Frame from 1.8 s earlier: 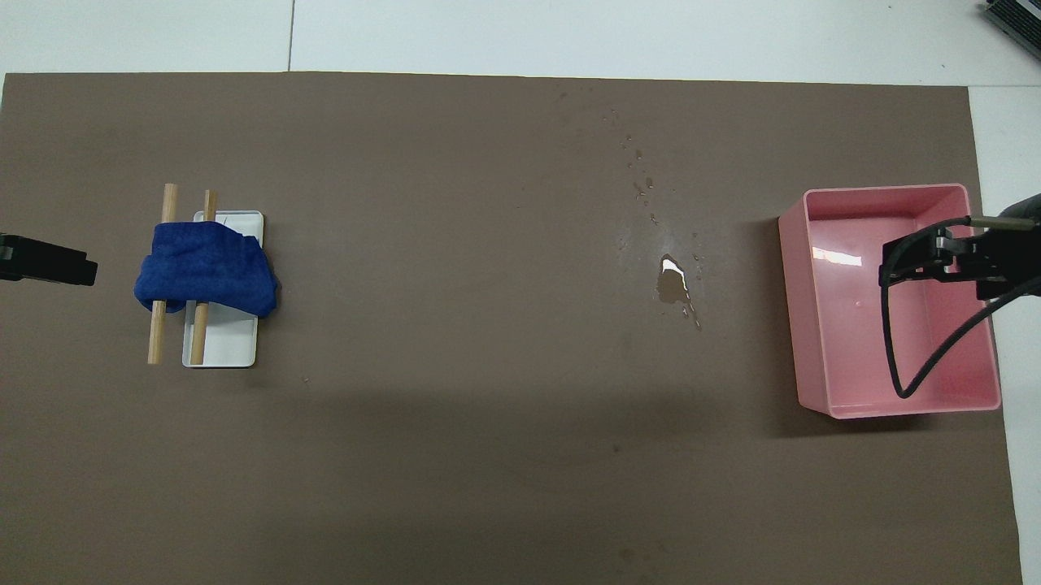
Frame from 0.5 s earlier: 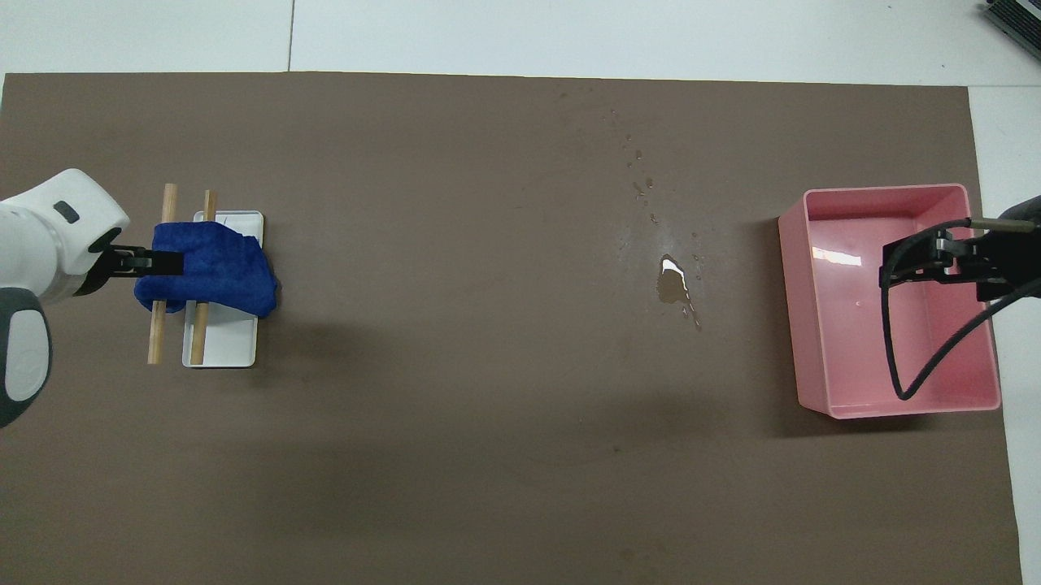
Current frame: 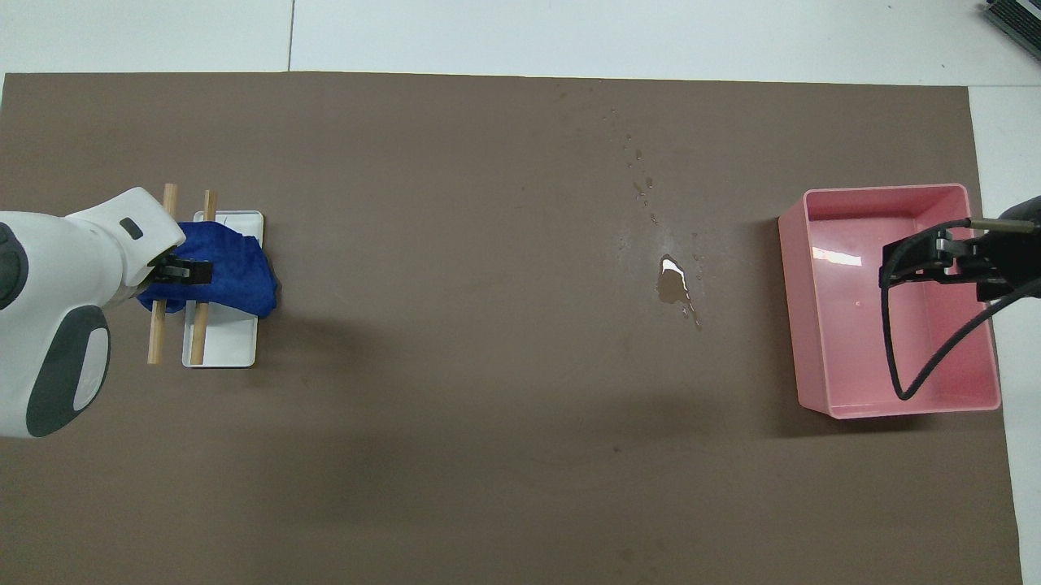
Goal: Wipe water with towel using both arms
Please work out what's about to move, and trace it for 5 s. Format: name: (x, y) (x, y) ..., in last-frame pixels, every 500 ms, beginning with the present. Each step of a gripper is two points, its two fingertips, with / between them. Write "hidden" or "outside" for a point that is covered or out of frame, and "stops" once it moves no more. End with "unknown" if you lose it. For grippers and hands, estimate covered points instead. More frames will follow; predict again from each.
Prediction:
blue towel: (207, 268) (207, 268) (206, 268) (204, 265) (196, 259) (216, 241) (369, 254) (523, 268) (565, 273) (575, 264) (578, 264)
robot's left gripper: (192, 268)/(116, 259) (197, 268)/(123, 260) (193, 272)/(147, 267) (163, 265)/(151, 264) (151, 260)/(138, 260) (174, 221)/(166, 229) (340, 239)/(337, 252) (484, 246)/(485, 260) (531, 251)/(532, 266) (545, 235)/(546, 250) (554, 237)/(555, 253)
robot's right gripper: (978, 290)/(885, 279) (978, 293)/(886, 281) (977, 294)/(885, 283) (977, 295)/(885, 283) (978, 295)/(885, 283) (977, 295)/(884, 283) (901, 298)/(817, 268) (750, 305)/(685, 241) (656, 283)/(616, 200) (631, 306)/(588, 229) (617, 296)/(577, 219)

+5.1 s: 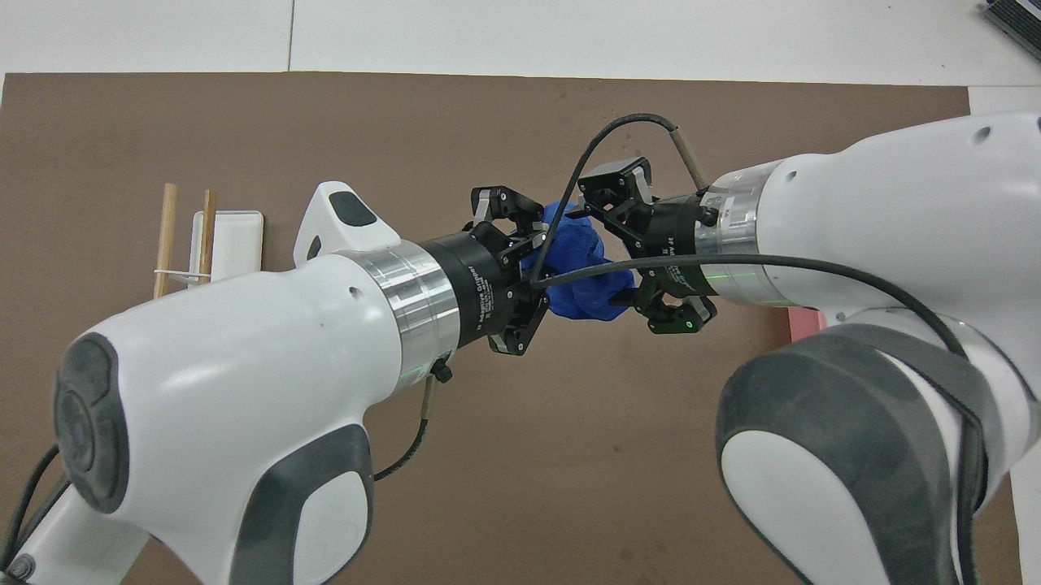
blue towel: (579, 265) (574, 261) (576, 255) (591, 244) (623, 219) (659, 183) (650, 201) (662, 261) (685, 330) (711, 386) (810, 341)
robot's left gripper: (555, 238)/(557, 254) (557, 240)/(559, 255) (557, 241)/(558, 256) (555, 229)/(559, 267) (482, 172)/(477, 266) (361, 173)/(313, 235) (221, 245)/(139, 262) (104, 264)/(13, 264) (112, 270)/(21, 268) (99, 271)/(5, 268) (100, 273)/(7, 269)
robot's right gripper: (616, 295)/(576, 218) (607, 279)/(573, 212) (586, 257)/(579, 243) (596, 252)/(588, 239) (653, 213)/(645, 201) (685, 163)/(676, 156) (666, 203)/(657, 198) (676, 263)/(667, 259) (711, 338)/(701, 334) (738, 389)/(727, 384) (815, 338)/(802, 333)

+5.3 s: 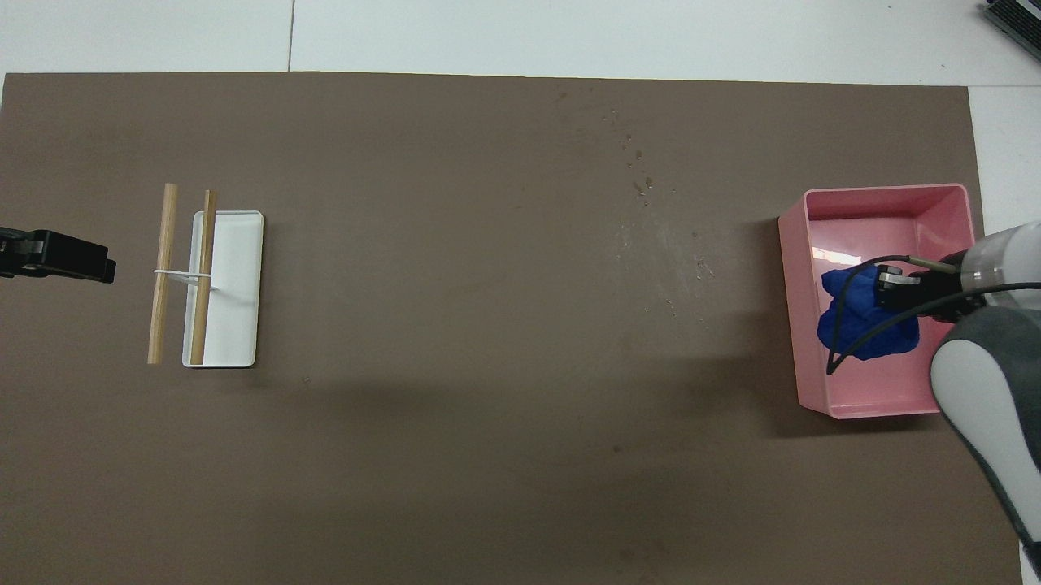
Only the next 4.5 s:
blue towel: (867, 312) (881, 340) (860, 356) stops
robot's left gripper: (100, 273)/(7, 269) (100, 273)/(7, 269) (100, 273)/(7, 269) (100, 273)/(7, 269) (100, 273)/(7, 269) (100, 273)/(7, 269) (100, 273)/(7, 269) (100, 273)/(7, 269) (100, 273)/(7, 269) (102, 296)/(8, 291)
robot's right gripper: (894, 307)/(881, 303) (902, 333)/(890, 330) (935, 342)/(884, 330) (1024, 304)/(939, 289) (986, 277)/(892, 262) (983, 258)/(886, 246) (989, 271)/(891, 258) (1002, 280)/(904, 265) (1009, 284)/(912, 269) (986, 282)/(891, 269)

